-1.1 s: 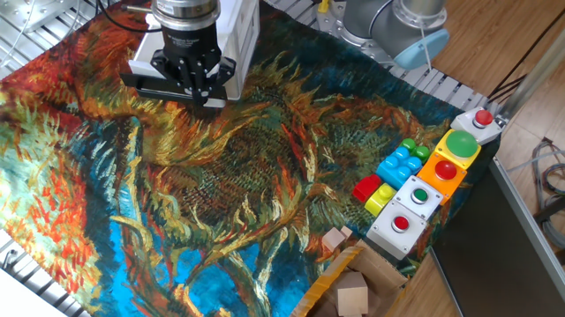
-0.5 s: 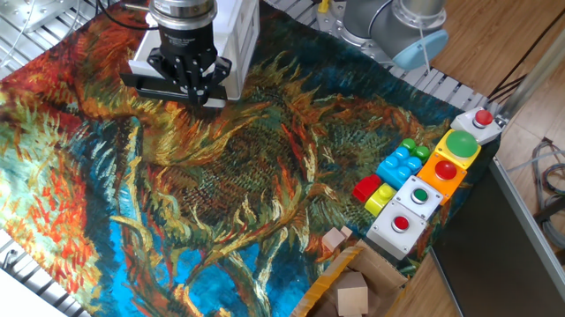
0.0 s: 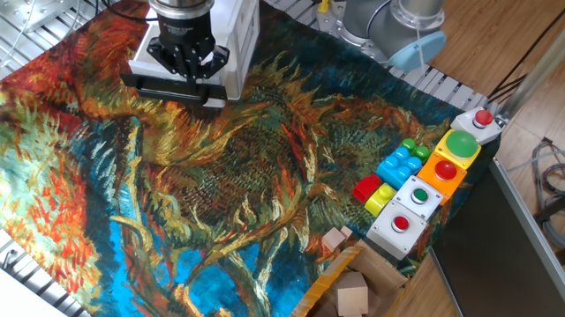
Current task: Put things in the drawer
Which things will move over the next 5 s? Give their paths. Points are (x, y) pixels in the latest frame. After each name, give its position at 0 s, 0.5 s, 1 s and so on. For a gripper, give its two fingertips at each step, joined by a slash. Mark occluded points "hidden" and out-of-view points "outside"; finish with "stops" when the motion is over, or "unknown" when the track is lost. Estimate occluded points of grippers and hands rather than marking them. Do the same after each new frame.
white drawer with black handle: (183, 62) (183, 62) (183, 62) (185, 56) (190, 47) (193, 40) (195, 33) stops
gripper: (196, 89)/(196, 89) (196, 89)/(196, 89) (197, 87)/(197, 87) (200, 77)/(199, 77) (206, 66)/(205, 66) (209, 57)/(208, 57) (210, 52)/(209, 52) (208, 64)/(207, 64) (207, 74)/(206, 74) (203, 82)/(202, 82) (202, 82)/(201, 82)

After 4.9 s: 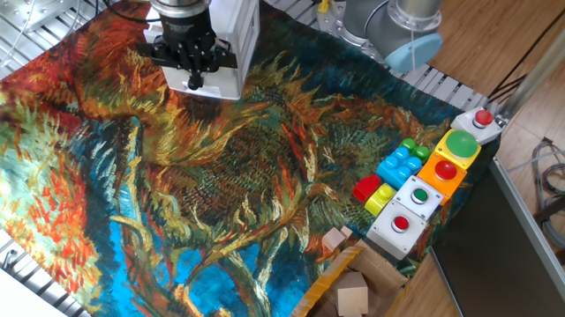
gripper: (202, 83)/(201, 83) (205, 76)/(204, 76) (211, 64)/(210, 63) (217, 51)/(216, 51) (220, 43)/(219, 43) (219, 40)/(219, 40) (217, 49)/(216, 49) (205, 68)/(204, 68) (191, 88)/(190, 88) (193, 122)/(192, 122) (190, 151)/(189, 151)

